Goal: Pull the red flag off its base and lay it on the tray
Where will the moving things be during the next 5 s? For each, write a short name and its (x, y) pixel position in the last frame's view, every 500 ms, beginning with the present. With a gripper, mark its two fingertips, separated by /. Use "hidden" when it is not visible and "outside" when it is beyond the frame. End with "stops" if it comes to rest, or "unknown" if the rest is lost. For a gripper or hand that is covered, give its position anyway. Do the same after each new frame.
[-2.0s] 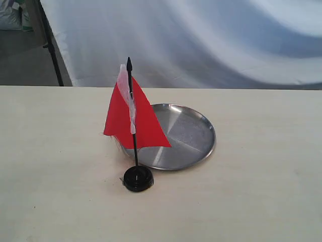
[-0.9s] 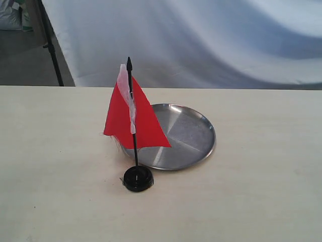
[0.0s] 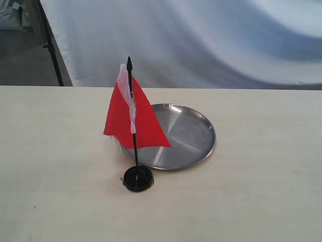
red flag on black pole: (134, 117) (134, 117) (134, 117) (134, 117) (134, 117) (138, 116) (150, 113) (149, 97) (146, 67) (166, 56) (179, 94)
robot's right gripper: outside outside (220, 155)/(220, 155) (176, 162)/(176, 162) (152, 159)/(153, 159) (127, 166)/(163, 151) (133, 158)/(136, 158) (127, 140)/(129, 139) (123, 116)/(125, 115) (143, 112)/(145, 112) (172, 137)/(173, 137)

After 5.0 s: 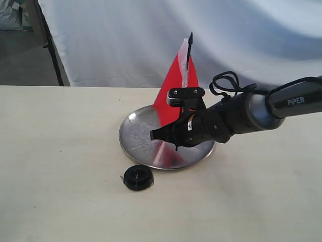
red flag on black pole: (179, 94) (179, 108) (180, 119) stops
robot's right gripper: (172, 137)/(173, 137) (171, 141)/(173, 141) (158, 143)/(182, 141) (154, 139)/(187, 137) (174, 113)/(177, 112) (132, 94)/(132, 94) (147, 81)/(147, 81) (209, 130)/(209, 129) (253, 156)/(254, 156) (300, 183)/(300, 183) outside

